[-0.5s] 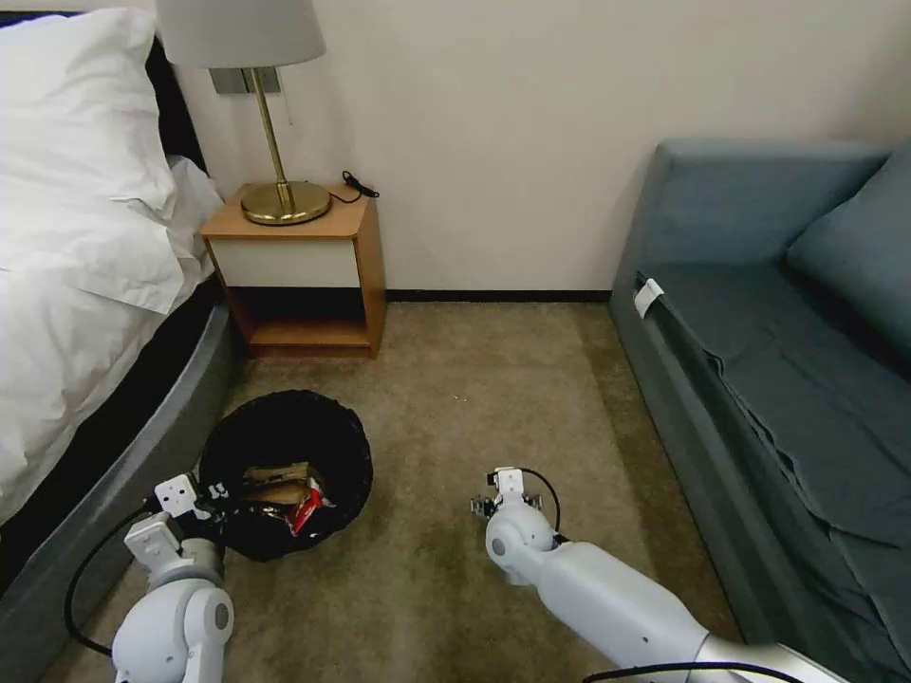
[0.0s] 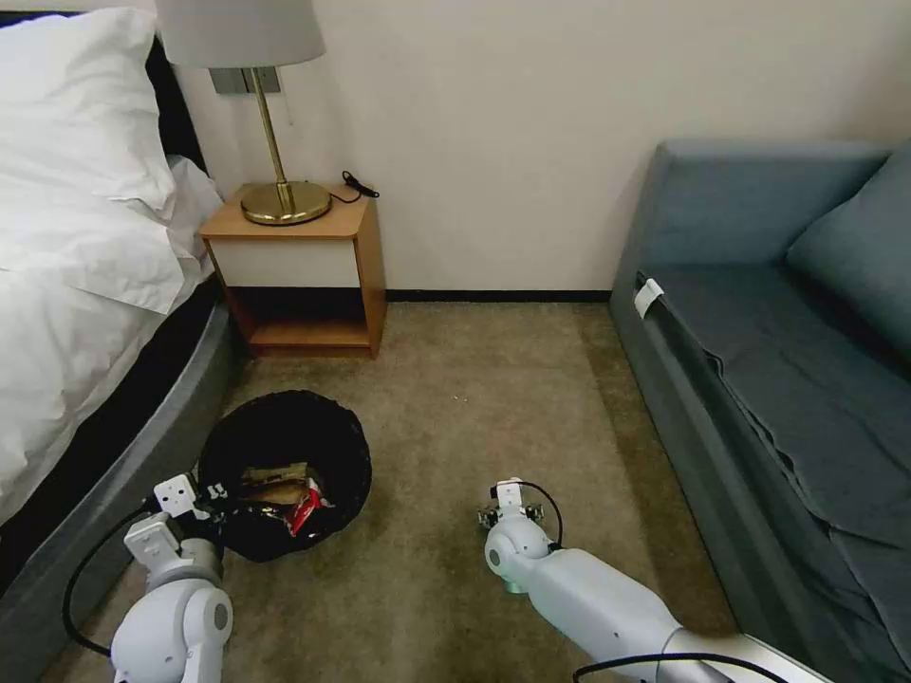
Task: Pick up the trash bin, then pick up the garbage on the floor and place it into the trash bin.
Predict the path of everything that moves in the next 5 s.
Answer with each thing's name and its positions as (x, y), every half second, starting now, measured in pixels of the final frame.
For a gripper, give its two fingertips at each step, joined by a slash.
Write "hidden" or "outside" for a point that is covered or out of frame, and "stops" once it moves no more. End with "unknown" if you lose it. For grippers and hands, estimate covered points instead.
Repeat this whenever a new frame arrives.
trash bin with black liner: (286, 475) (291, 476) (296, 477) (300, 478) (303, 478) (305, 482) (314, 497) (322, 511) (324, 506) stops
clear plastic bottle with white cap: (511, 549) (459, 493) (406, 436) (345, 412) (331, 455) (324, 454) (344, 475) (366, 495) (366, 489) stops
robot's left gripper: (212, 478)/(214, 477) (214, 476)/(216, 476) (214, 476)/(216, 476) (231, 478)/(233, 477) (232, 477)/(234, 476) (236, 478)/(238, 477) (254, 505)/(255, 504) (260, 524)/(261, 522) (232, 503)/(253, 489) (217, 438)/(278, 426) (228, 439)/(294, 434)
robot's right gripper: (533, 505)/(489, 510) (528, 507)/(507, 509) (502, 430)/(491, 431) (346, 400)/(332, 403) (339, 455)/(314, 464) (356, 437)/(299, 455) (396, 372)/(333, 382) (405, 379)/(342, 389) (417, 380)/(356, 389) (484, 328)/(422, 333) (670, 366)/(586, 365)

